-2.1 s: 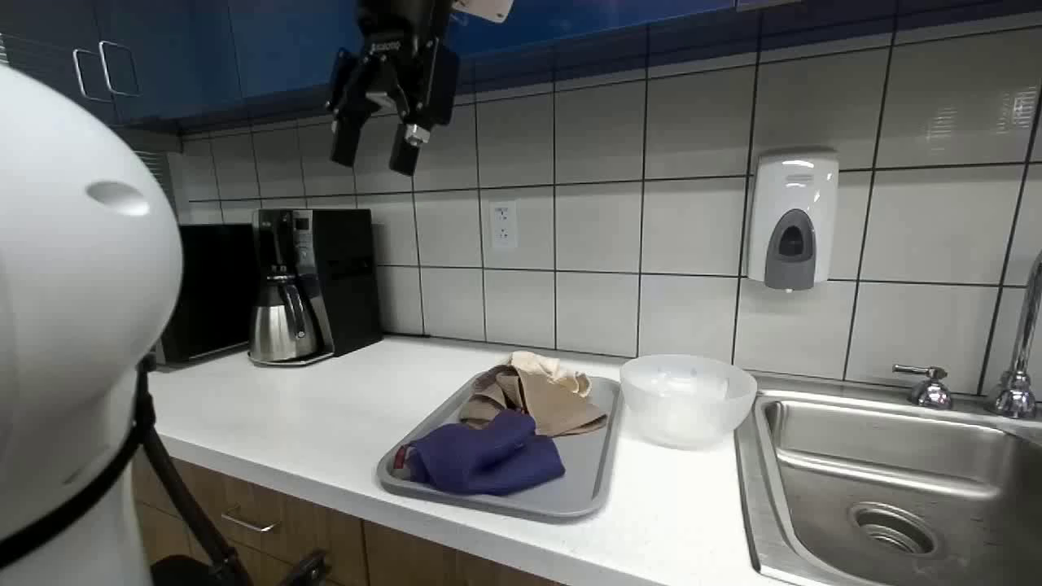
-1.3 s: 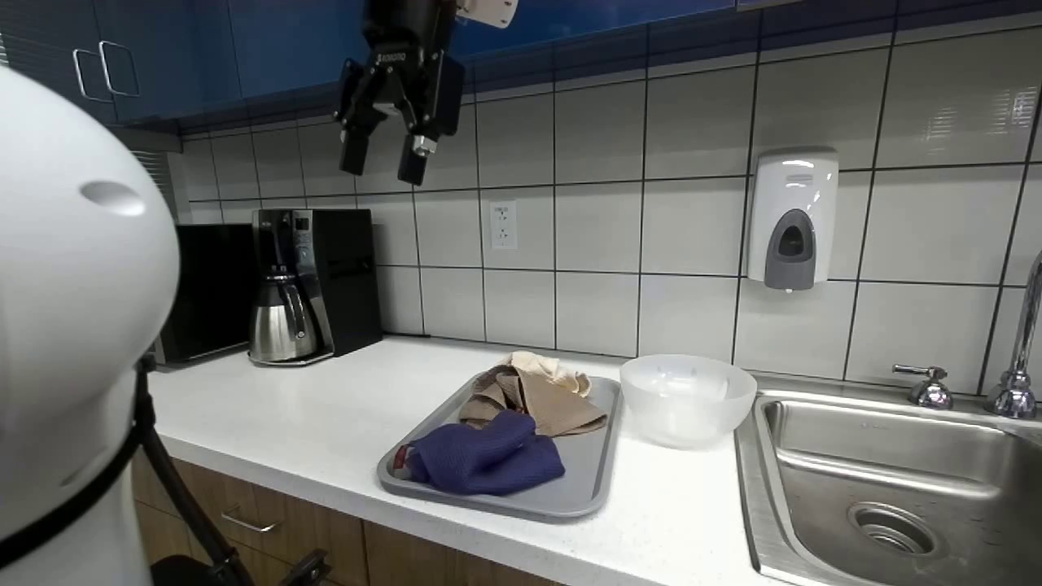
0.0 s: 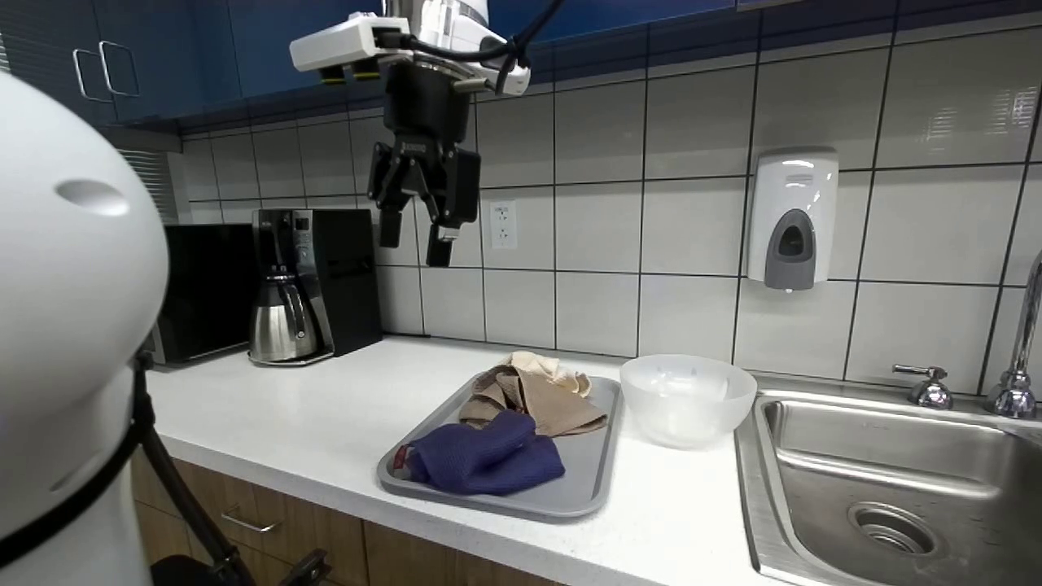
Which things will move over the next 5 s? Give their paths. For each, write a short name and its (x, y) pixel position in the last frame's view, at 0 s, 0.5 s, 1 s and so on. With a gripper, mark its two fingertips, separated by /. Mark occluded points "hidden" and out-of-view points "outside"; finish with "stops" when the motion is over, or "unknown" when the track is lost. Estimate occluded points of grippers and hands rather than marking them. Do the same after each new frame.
gripper: (442, 266)/(391, 249) (449, 294)/(401, 274) (467, 328)/(421, 305) (489, 355)/(446, 332) (490, 389)/(448, 365) (486, 417)/(444, 392) (492, 439)/(451, 413) (496, 458)/(455, 432) (499, 475)/(458, 447) (498, 486)/(463, 461) (486, 483)/(475, 474)

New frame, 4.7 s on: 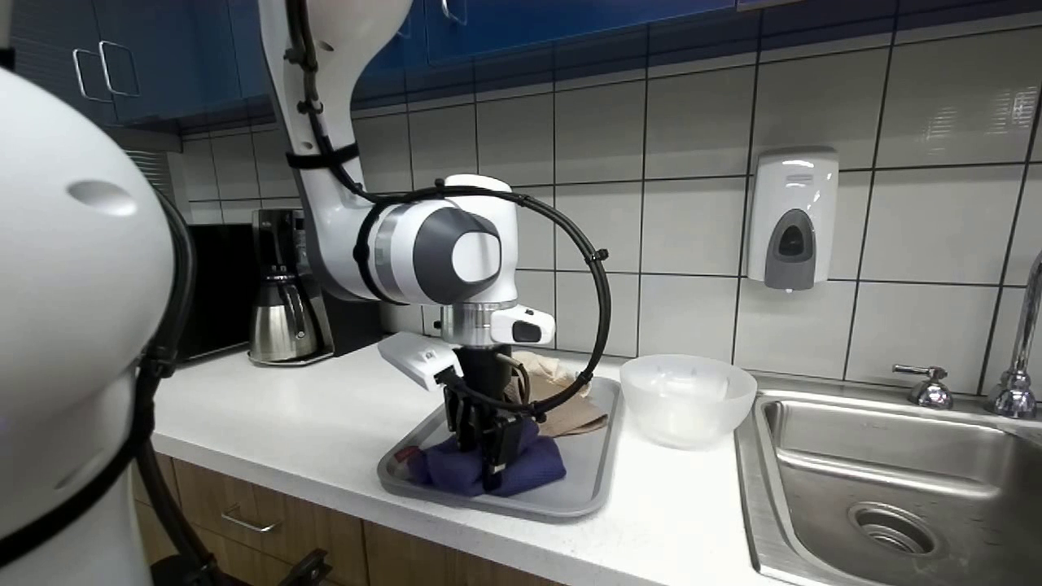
purple cloth: (485, 459) (488, 458) (493, 449) (492, 424) (479, 390) (444, 365) (410, 351) (384, 348) (367, 352) (352, 363) (338, 373)
gripper: (493, 487)/(468, 469) (484, 479)/(479, 475) (490, 463)/(485, 459) (492, 422)/(487, 419) (475, 382)/(470, 379) (439, 353)/(434, 351) (402, 347)/(397, 344) (376, 343)/(370, 341) (361, 343)/(355, 342) (348, 349)/(342, 347) (335, 362)/(329, 361)

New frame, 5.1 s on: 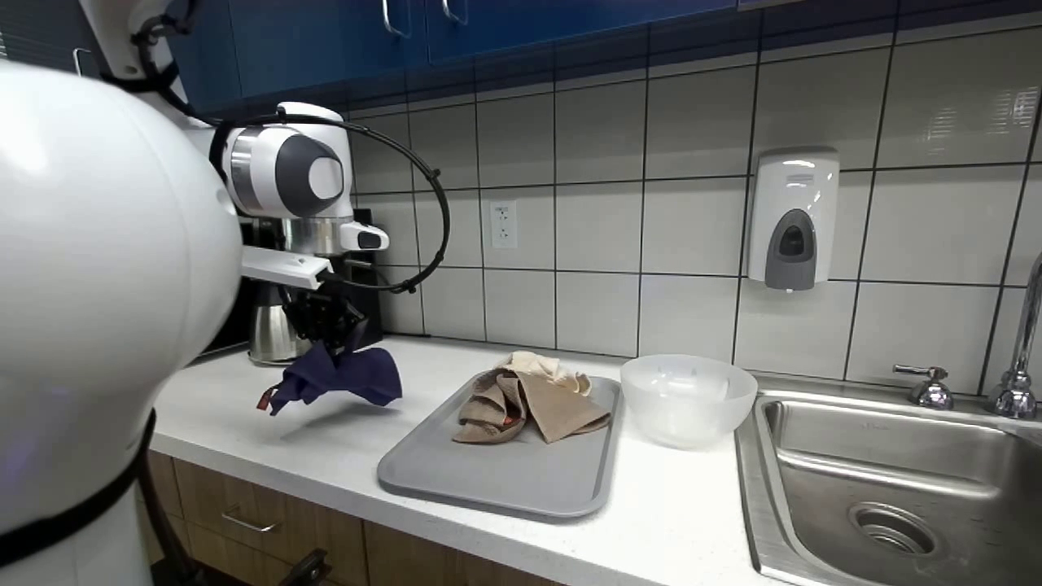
purple cloth: (334, 376) (329, 387) (326, 398) (325, 411) (327, 417) stops
gripper: (333, 367)/(326, 365) (328, 379)/(322, 377) (326, 391)/(320, 390) (327, 403)/(319, 401) (347, 400)/(311, 392) (361, 383)/(313, 372) (376, 362)/(330, 351) (400, 353)/(355, 341) (442, 354)/(396, 342) (467, 354)/(419, 343) (495, 359)/(445, 347)

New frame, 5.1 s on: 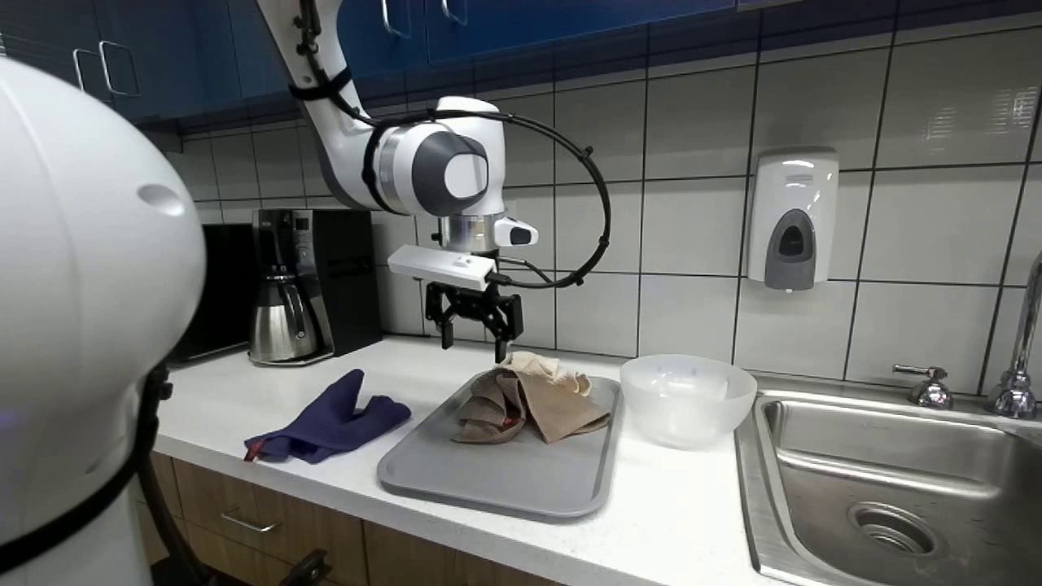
gripper: (499, 360)/(449, 348) (524, 373)/(473, 361) (533, 384)/(483, 373) (533, 384)/(485, 374) (535, 385)/(486, 375) (535, 387)/(486, 377) (543, 409)/(494, 398) (539, 415)/(504, 407) (526, 413)/(519, 411) (524, 411)/(521, 410) (525, 398)/(523, 397)

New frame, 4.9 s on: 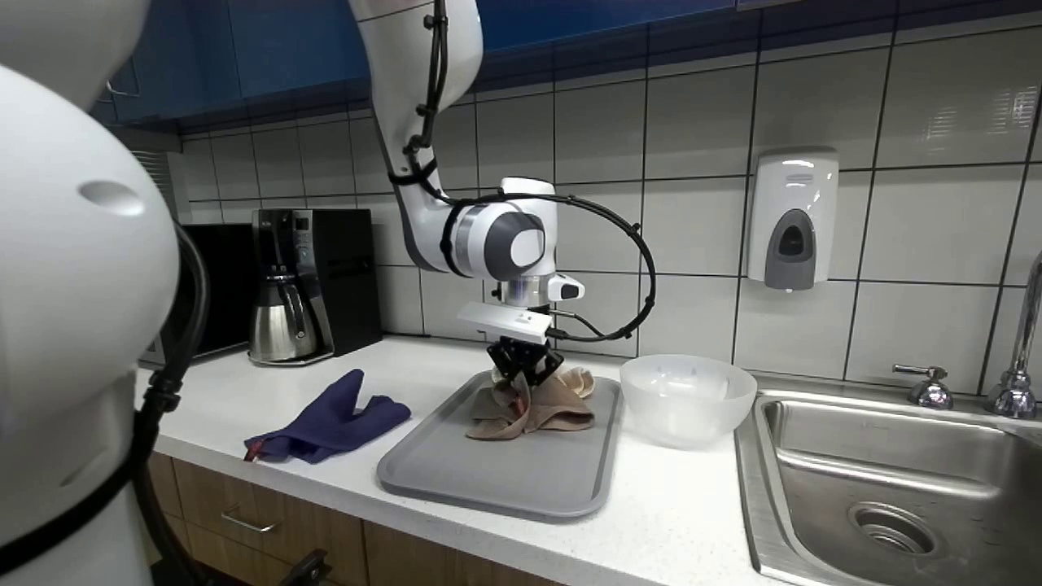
brown cloth: (529, 407) (525, 396) (517, 383) (505, 374) (494, 370) (496, 364) (513, 358) (525, 353) (524, 346) (517, 332) (505, 326)
cream cloth: (545, 384) (544, 379) (541, 374) (535, 371) (528, 371) (530, 371) (541, 372) (547, 376) (543, 383) (534, 389) (534, 392)
gripper: (525, 402)/(523, 402) (522, 385)/(519, 384) (507, 367)/(505, 367) (497, 359)/(494, 359) (481, 355)/(479, 354) (486, 349)/(483, 349) (507, 342)/(504, 342) (519, 335)/(516, 334) (516, 328)/(513, 327) (508, 318)/(505, 317) (494, 314)/(491, 313)

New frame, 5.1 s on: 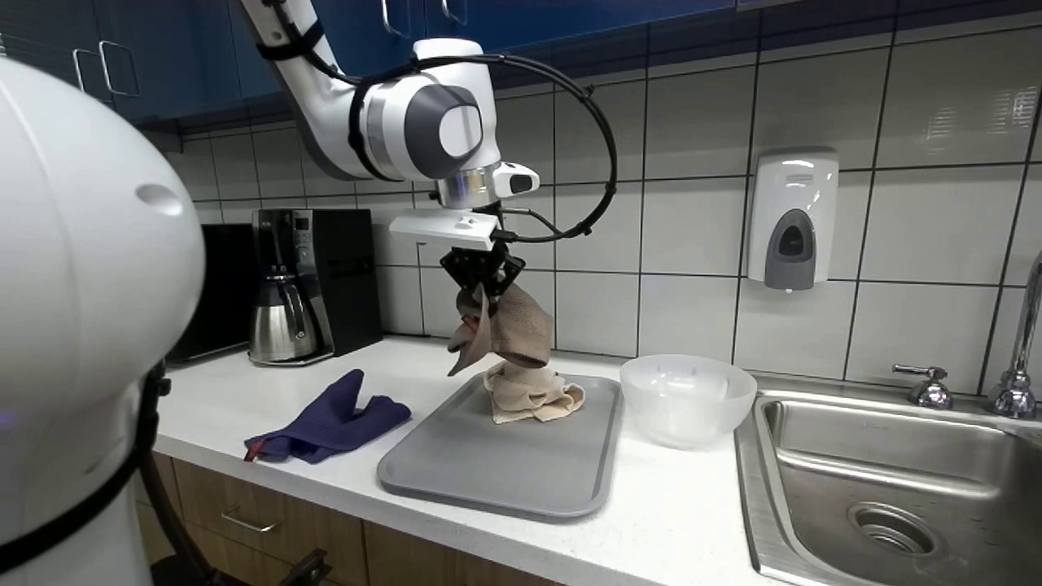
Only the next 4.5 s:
brown cloth: (503, 326) (477, 324) (463, 324) (449, 327) (433, 326) (413, 326) (402, 329) (387, 333) (374, 336) (369, 341)
gripper: (492, 314)/(489, 313) (467, 312)/(464, 312) (452, 312)/(449, 311) (439, 315)/(437, 315) (423, 314)/(420, 314) (404, 314)/(402, 314) (393, 318)/(390, 318) (378, 323)/(376, 323) (361, 324)/(359, 324) (359, 331)/(357, 331)

